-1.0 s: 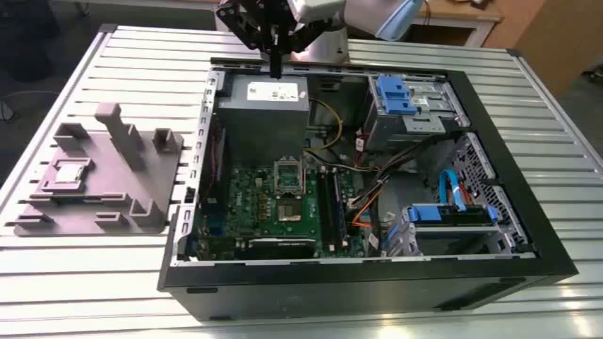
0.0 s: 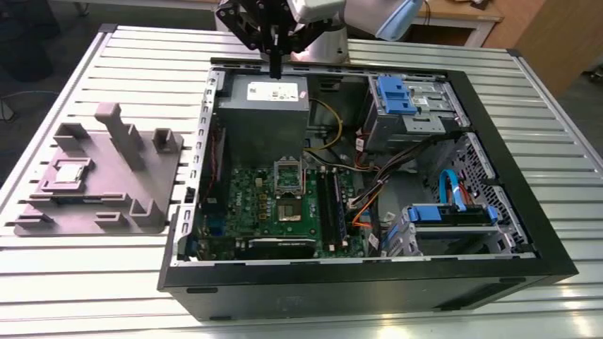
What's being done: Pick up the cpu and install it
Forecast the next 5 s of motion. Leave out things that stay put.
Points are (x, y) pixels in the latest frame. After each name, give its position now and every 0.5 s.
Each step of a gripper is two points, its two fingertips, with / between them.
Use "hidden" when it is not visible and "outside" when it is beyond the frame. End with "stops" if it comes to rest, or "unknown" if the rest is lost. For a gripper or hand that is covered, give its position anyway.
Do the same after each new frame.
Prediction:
gripper: (278, 78)/(278, 78) (275, 78)/(275, 78) (271, 78)/(270, 78) (265, 78)/(265, 78) (260, 78)/(260, 78) (254, 78)/(254, 78) (252, 78)/(252, 78) (251, 78)/(251, 78) (249, 78)/(249, 78) (246, 78)/(246, 78) (244, 78)/(243, 78)

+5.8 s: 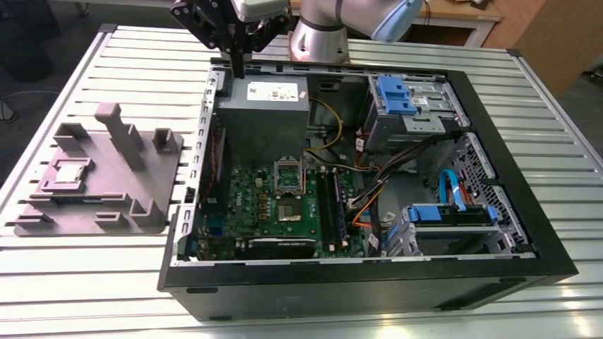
gripper: (241, 79)/(241, 79) (239, 79)/(239, 79) (238, 79)/(238, 79) (238, 79)/(238, 79) (237, 79)/(237, 79) (234, 79)/(234, 79) (230, 79)/(230, 79) (226, 79)/(226, 79) (221, 79)/(221, 79) (216, 78)/(216, 78) (212, 78)/(212, 78)

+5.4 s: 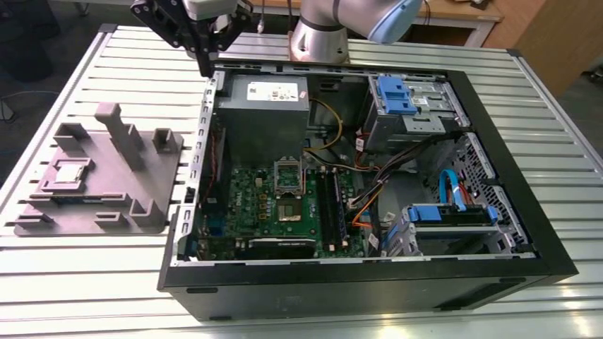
gripper: (210, 78)/(210, 78) (208, 78)/(208, 78) (206, 78)/(206, 78) (205, 78)/(205, 78) (204, 78)/(203, 78) (202, 78)/(201, 78) (199, 78)/(199, 78) (197, 78)/(197, 78) stops

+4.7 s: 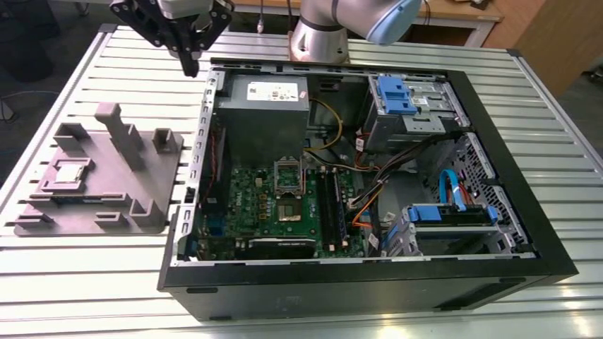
gripper: (193, 78)/(193, 78) (192, 78)/(192, 78) (191, 78)/(191, 78) (190, 78)/(190, 78) (189, 78)/(189, 78) (188, 78)/(188, 78) (187, 78)/(187, 78) (185, 78)/(184, 78) (180, 78)/(180, 78) (174, 78)/(174, 78) (169, 78)/(169, 78)

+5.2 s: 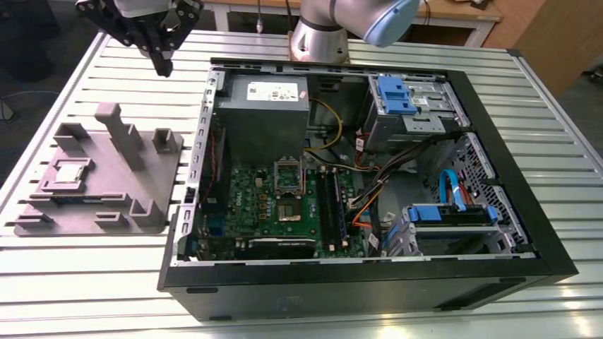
gripper: (167, 78)/(167, 78) (162, 79)/(162, 79) (158, 79)/(158, 79) (154, 79)/(154, 79) (150, 79)/(150, 79) (146, 79)/(146, 79) (142, 79)/(142, 79) (138, 79)/(138, 79) (134, 79)/(134, 79) (130, 79)/(130, 79) (126, 79)/(126, 79)

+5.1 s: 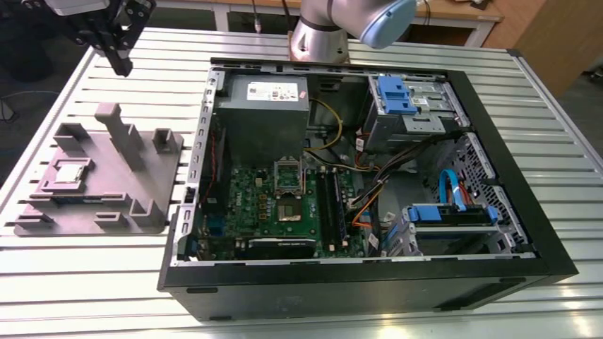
gripper: (126, 79)/(125, 79) (122, 79)/(122, 79) (118, 79)/(118, 79) (115, 79)/(114, 79) (111, 79)/(111, 79) (107, 79)/(107, 79) (101, 80)/(101, 80) (95, 80)/(95, 80) (89, 80)/(89, 80) (77, 81)/(77, 81) (71, 81)/(71, 81)

